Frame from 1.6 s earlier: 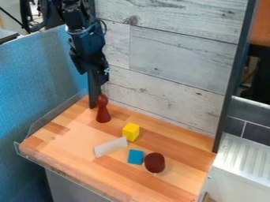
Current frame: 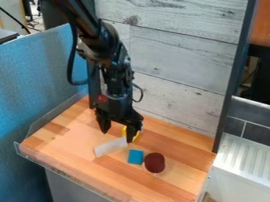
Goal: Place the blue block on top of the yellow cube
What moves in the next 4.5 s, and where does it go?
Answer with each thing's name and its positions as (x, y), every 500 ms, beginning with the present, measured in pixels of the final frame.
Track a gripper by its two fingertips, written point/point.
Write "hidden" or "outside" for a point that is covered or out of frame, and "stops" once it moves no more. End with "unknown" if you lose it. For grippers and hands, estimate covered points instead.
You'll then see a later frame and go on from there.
blue block: (135, 157) (135, 157) (135, 157) (135, 149) (134, 137) (132, 124) (130, 115) (125, 120) (126, 122) (128, 124)
black robot gripper: (104, 133)/(129, 143) (110, 139)/(136, 146) (116, 144)/(142, 150) (119, 141)/(144, 145) (122, 132)/(142, 136) (124, 123)/(141, 127) (123, 115)/(138, 119) (118, 119)/(132, 124) (119, 121)/(133, 126) (121, 123)/(135, 127)

